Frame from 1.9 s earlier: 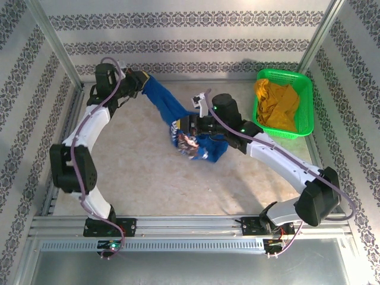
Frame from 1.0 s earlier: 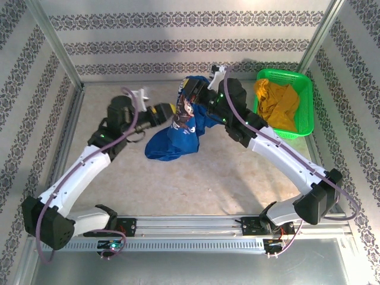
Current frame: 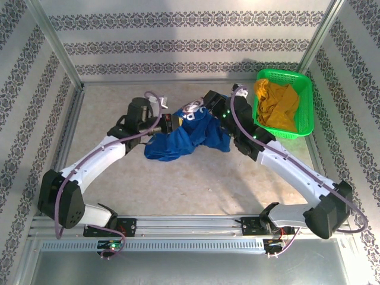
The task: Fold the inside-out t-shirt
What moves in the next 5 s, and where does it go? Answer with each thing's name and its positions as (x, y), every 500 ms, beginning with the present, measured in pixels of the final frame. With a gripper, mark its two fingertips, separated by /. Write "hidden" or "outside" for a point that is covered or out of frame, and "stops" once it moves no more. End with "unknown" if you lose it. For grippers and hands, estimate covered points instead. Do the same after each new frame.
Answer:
blue printed t-shirt: (189, 131) (189, 143) (189, 149) (190, 146) (191, 143) (190, 137) (195, 141) (196, 142) (196, 143) (196, 142) (194, 145)
robot's left gripper: (182, 122)/(182, 122) (195, 104)/(195, 104) (198, 104)/(198, 104) (198, 101)/(198, 101) (199, 97)/(199, 97) (169, 94)/(169, 94) (166, 111)/(171, 108) (183, 132)/(191, 131) (197, 131)/(205, 131) (185, 123)/(185, 123) (183, 114)/(183, 114)
robot's right gripper: (209, 94)/(216, 99) (221, 117)/(234, 122) (202, 141)/(217, 141) (219, 118)/(233, 120) (207, 121)/(219, 123) (209, 106)/(209, 107) (205, 115)/(205, 115) (205, 114)/(205, 114) (202, 115)/(202, 115) (217, 123)/(217, 123) (214, 129)/(226, 134)

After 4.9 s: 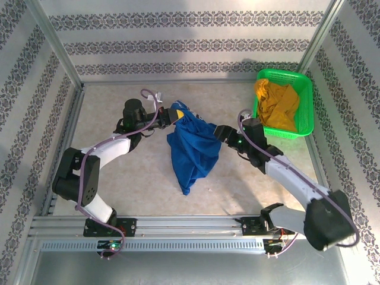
robot's left gripper: (183, 114)/(183, 114) (184, 116)/(184, 116) (182, 116)/(182, 116) (178, 109)/(180, 108) (184, 119)/(190, 118) (194, 123)/(200, 122) (197, 122)/(197, 122) (192, 129)/(192, 129) (181, 123)/(188, 123) (191, 124)/(200, 126) (199, 127)/(199, 127)
robot's right gripper: (216, 131)/(227, 137) (193, 118)/(208, 118) (195, 118)/(196, 118) (200, 118)/(200, 118) (203, 114)/(203, 114) (202, 115)/(202, 115) (210, 113)/(210, 114) (218, 116)/(219, 117) (212, 105)/(212, 105) (207, 109)/(207, 110) (204, 111)/(204, 112)

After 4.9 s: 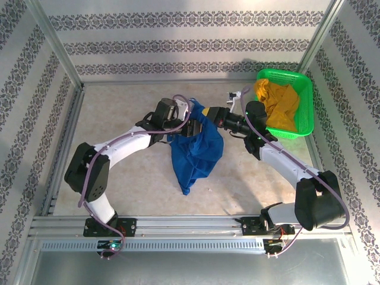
robot's left gripper: (196, 127)/(201, 128) (189, 122)/(196, 124) (188, 113)/(197, 115) (184, 115)/(194, 117) (192, 128)/(199, 130) (193, 126)/(193, 126) (191, 124)/(191, 124) (191, 124)/(191, 124) (174, 119)/(174, 119) (171, 113)/(175, 111) (183, 111)/(190, 109)
robot's right gripper: (203, 111)/(203, 111) (213, 114)/(214, 114) (203, 105)/(203, 105) (199, 106)/(200, 107) (196, 107)/(197, 107) (208, 110)/(210, 112) (218, 120)/(228, 125) (200, 131)/(211, 136) (201, 113)/(201, 113) (195, 107)/(195, 107) (195, 105)/(195, 105)

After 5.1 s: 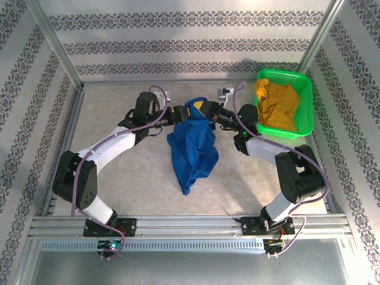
robot's left gripper: (182, 115)/(190, 113) (195, 121)/(198, 120) (178, 101)/(178, 101) (179, 103)/(179, 103) (180, 104)/(180, 104) (180, 103)/(180, 103) (174, 110)/(174, 110) (191, 118)/(194, 116) (178, 103)/(181, 101) (193, 107)/(196, 104) (196, 105)/(196, 105)
robot's right gripper: (195, 104)/(195, 104) (195, 100)/(195, 100) (209, 105)/(209, 109) (215, 105)/(221, 110) (195, 112)/(208, 116) (188, 118)/(197, 120) (195, 101)/(195, 101) (192, 99)/(192, 99) (200, 103)/(200, 103) stops

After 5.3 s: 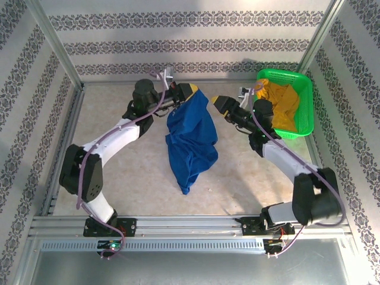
blue printed t-shirt: (192, 138) (191, 139) (191, 140) (192, 147) stops
robot's left gripper: (197, 89)/(197, 89) (189, 87)/(189, 87) (189, 93)/(190, 93) (200, 142)/(207, 138) (168, 123)/(178, 118) (163, 123)/(173, 117) (176, 129)/(186, 124) (189, 131)/(197, 128) (198, 129)/(200, 128) (185, 114)/(185, 114) (175, 120)/(177, 119)
robot's right gripper: (212, 99)/(216, 105) (190, 115)/(200, 117) (193, 110)/(206, 113) (231, 127)/(245, 132) (199, 137)/(217, 136) (204, 141)/(205, 141) (202, 123)/(203, 123) (198, 117)/(199, 117) (199, 116)/(199, 116) (208, 123)/(212, 127) (203, 124)/(216, 126)

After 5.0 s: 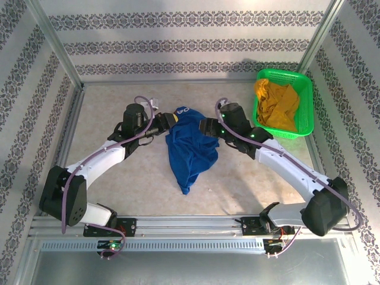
robot's left gripper: (175, 120)/(177, 119) (173, 122)/(177, 119) (184, 118)/(190, 116) (190, 123)/(196, 122) (192, 122)/(193, 122) (177, 117)/(177, 117) (177, 121)/(177, 121) (175, 121)/(175, 121) (170, 122)/(175, 118) (183, 135)/(191, 136) (182, 143)/(192, 150)
robot's right gripper: (203, 124)/(216, 126) (205, 133)/(206, 133) (194, 104)/(194, 104) (192, 105)/(192, 105) (202, 109)/(202, 110) (209, 127)/(213, 133) (200, 138)/(210, 140) (200, 124)/(200, 124) (203, 133)/(203, 133) (212, 139)/(212, 139) (212, 140)/(212, 140)

